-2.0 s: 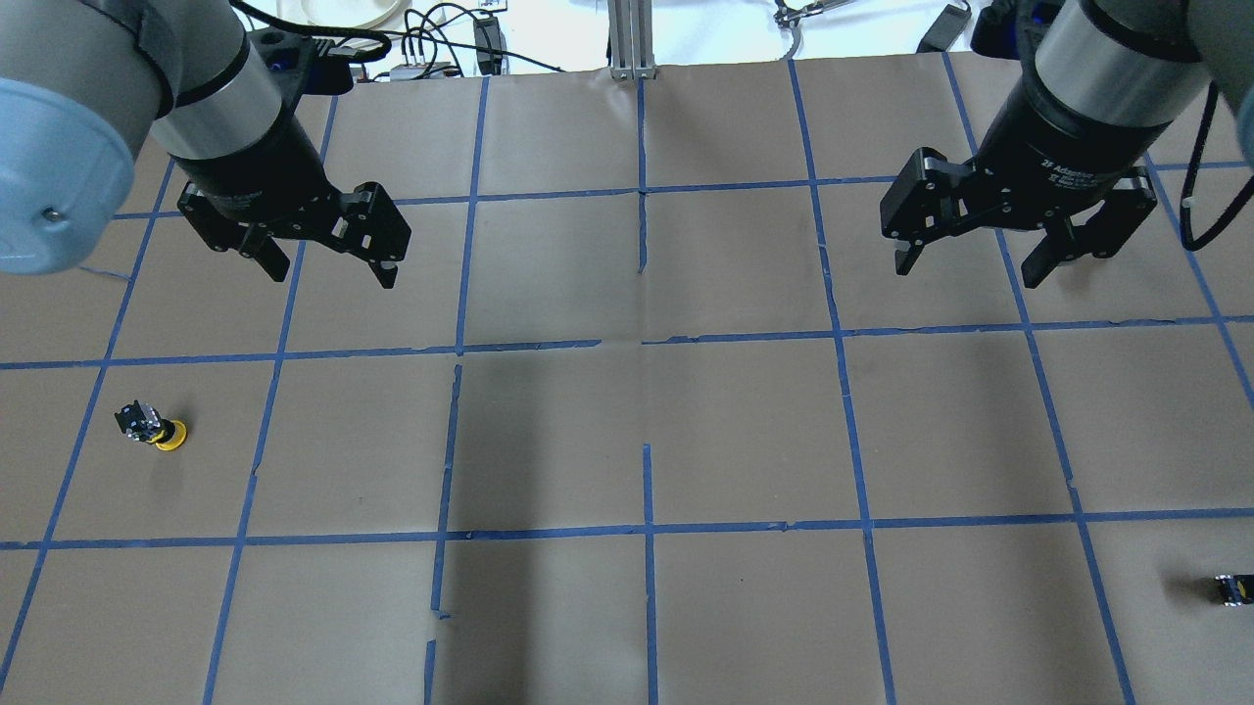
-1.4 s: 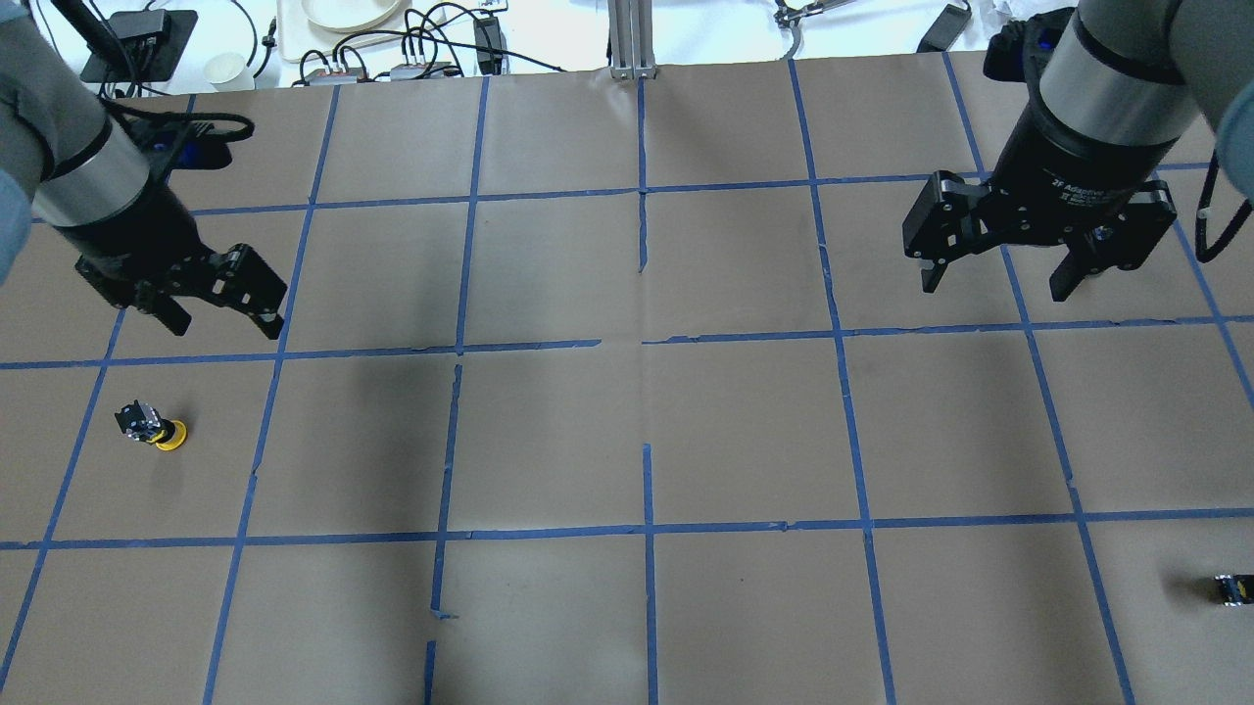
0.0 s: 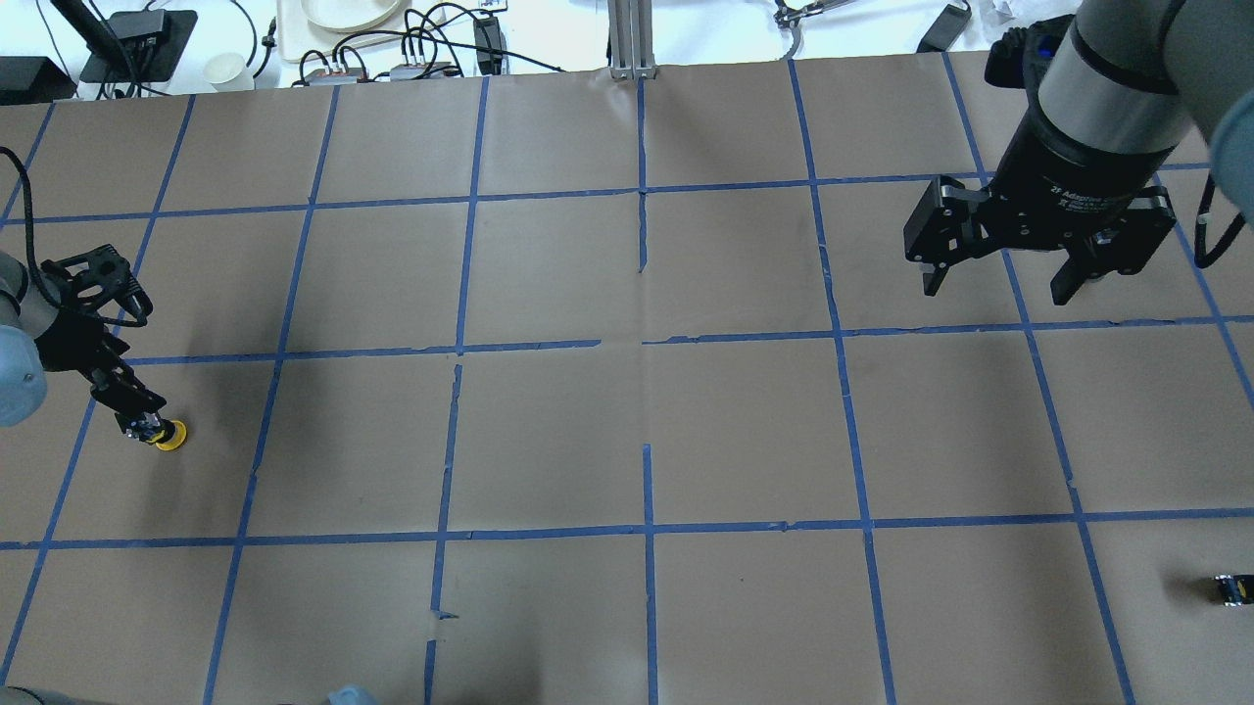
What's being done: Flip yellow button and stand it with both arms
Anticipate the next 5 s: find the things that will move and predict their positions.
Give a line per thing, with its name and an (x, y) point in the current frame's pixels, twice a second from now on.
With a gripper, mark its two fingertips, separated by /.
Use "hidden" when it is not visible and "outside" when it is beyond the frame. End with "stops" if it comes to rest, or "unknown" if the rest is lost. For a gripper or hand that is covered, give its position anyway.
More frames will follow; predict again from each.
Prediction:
yellow push button: (151, 427) (151, 427) (151, 427) (151, 427) (162, 419) (203, 406) (347, 378) (493, 341) (606, 307) (667, 275) (676, 260)
robot's left gripper: (119, 351)/(154, 402) (121, 365)/(151, 416) (127, 391)/(158, 439) (133, 396)/(158, 437) (137, 402)/(151, 424) (182, 381)/(195, 405) (339, 357)/(352, 378) (500, 326)/(518, 330) (589, 296)/(604, 283) (643, 275)/(655, 251) (651, 265)/(661, 236)
robot's right gripper: (931, 286)/(1048, 295) (931, 286)/(1048, 295) (931, 287)/(1048, 296) (931, 291)/(1047, 300) (928, 298)/(1044, 308) (927, 299)/(1042, 309) (911, 288)/(1024, 303) (819, 245)/(908, 300) (773, 177)/(826, 267) (755, 165)/(797, 265) (734, 184)/(780, 290)

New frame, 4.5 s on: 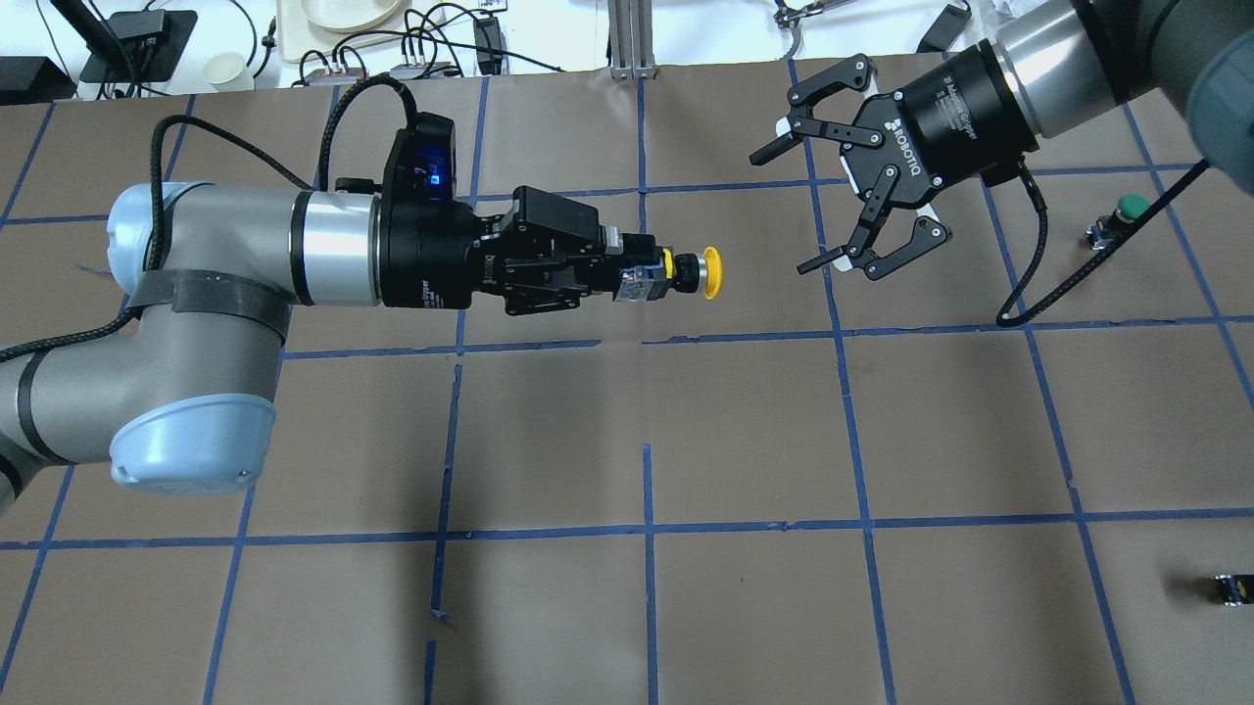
yellow push button: (668, 274) (676, 260) (678, 257) (678, 257) (677, 256) (676, 254) (675, 252) (707, 245) (803, 250) (912, 280) (985, 309)
robot's left gripper: (643, 275)/(655, 250) (651, 264)/(661, 236) (652, 261)/(661, 233) (651, 262)/(661, 234) (651, 263)/(661, 236) (651, 263)/(661, 235) (641, 273)/(657, 220) (621, 277)/(645, 208) (563, 268)/(612, 214) (465, 259)/(539, 219) (341, 270)/(433, 260)
robot's right gripper: (754, 165)/(797, 265) (734, 184)/(779, 290) (706, 180)/(746, 289) (697, 197)/(731, 299) (693, 206)/(721, 293) (692, 228)/(707, 276) (693, 228)/(708, 275) (729, 219)/(745, 265) (853, 230)/(873, 270) (929, 255)/(957, 286) (1032, 289)/(1067, 311)

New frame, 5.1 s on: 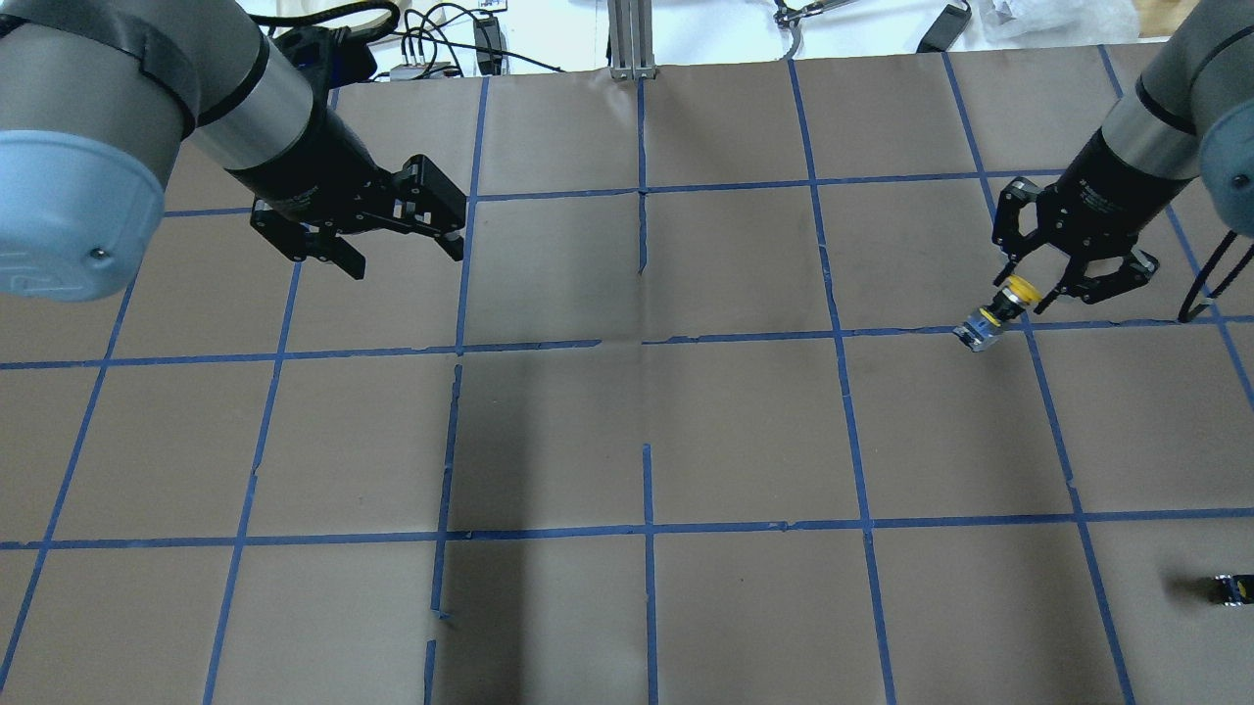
yellow push button: (995, 313) (1168, 333) (1172, 333) hidden hidden hidden hidden (1164, 378) stops
robot's left gripper: (329, 270)/(422, 264) (290, 252)/(386, 255) (285, 248)/(383, 252) (283, 243)/(381, 247) stops
robot's right gripper: (1052, 293)/(1088, 315) (1177, 302)/(1215, 324) (1186, 315)/(1220, 337) (1201, 309)/(1231, 334) (1184, 323)/(1209, 350) (1189, 332)/(1214, 359) (1187, 338)/(1212, 364) (1183, 343)/(1208, 369) (1180, 347)/(1206, 374) (1171, 341)/(1215, 383) (1179, 309)/(1252, 361)

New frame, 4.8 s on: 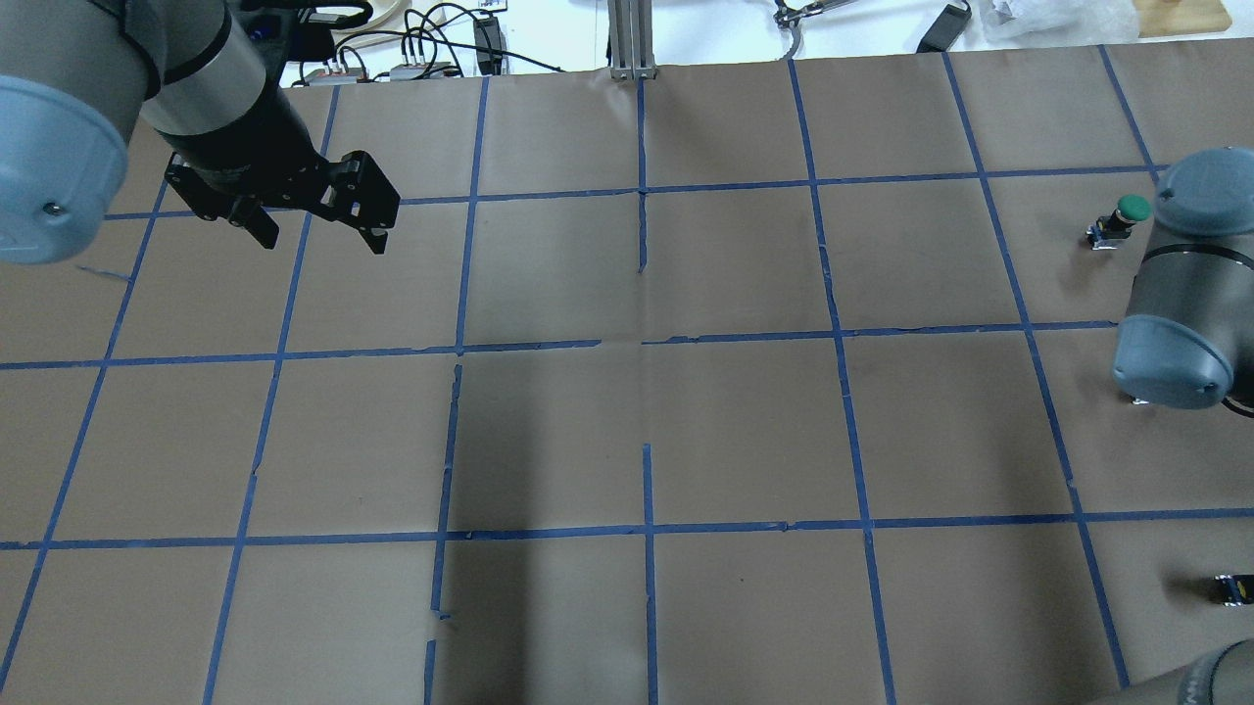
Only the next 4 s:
robot's right gripper: (1173, 321)/(1238, 375) (1162, 294)/(1244, 339) (1121, 249)/(1218, 285) (1012, 223)/(1111, 251) (915, 234)/(1018, 255) (872, 236)/(981, 254) (870, 270)/(980, 281) (884, 272)/(994, 280) (897, 269)/(1008, 275)

